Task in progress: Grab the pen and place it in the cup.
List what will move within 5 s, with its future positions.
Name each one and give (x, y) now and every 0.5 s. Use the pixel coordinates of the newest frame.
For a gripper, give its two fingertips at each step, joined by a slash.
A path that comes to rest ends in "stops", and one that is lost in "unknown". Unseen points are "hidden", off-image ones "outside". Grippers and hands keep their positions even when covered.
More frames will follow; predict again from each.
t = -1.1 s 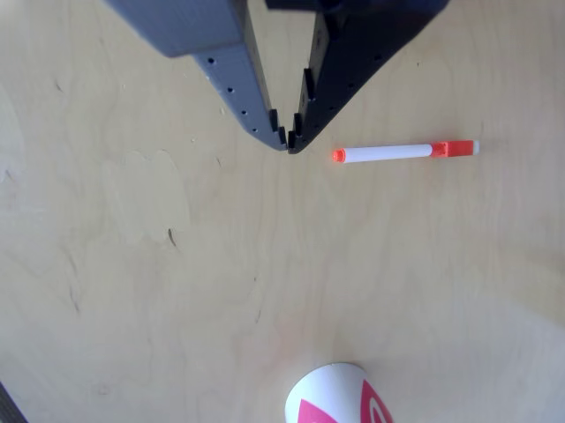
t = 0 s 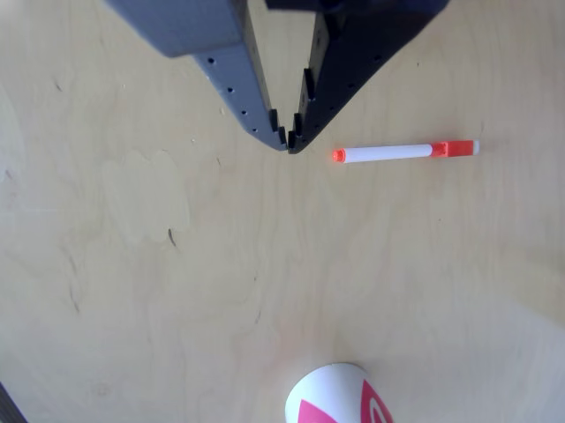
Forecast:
white pen with red cap: (407, 152) (407, 152) (413, 158) (434, 174) (403, 259) (331, 285) (292, 234) (278, 204) (266, 196) (255, 187) (261, 176)
black and grey gripper: (285, 149)/(291, 152) (285, 149)/(291, 152) (285, 149)/(291, 152) (285, 149)/(291, 152) (285, 149)/(291, 152) (275, 151)/(291, 152) (242, 154)/(291, 152) (227, 155)/(291, 152) stops

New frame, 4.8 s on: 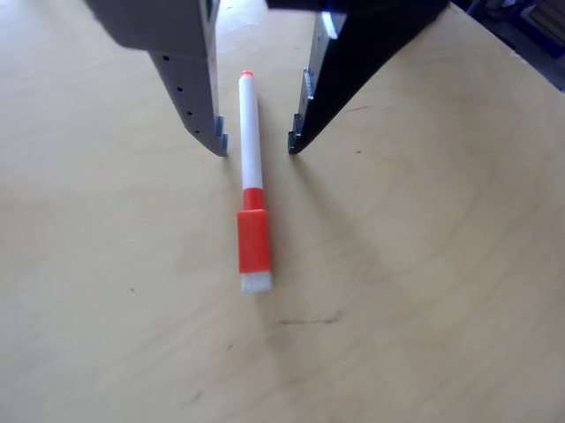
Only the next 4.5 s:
white pen with red cap: (252, 182) (274, 166) (281, 165) stops
black and grey gripper: (226, 155)/(291, 152) (227, 155)/(291, 152) (269, 152)/(291, 152) stops

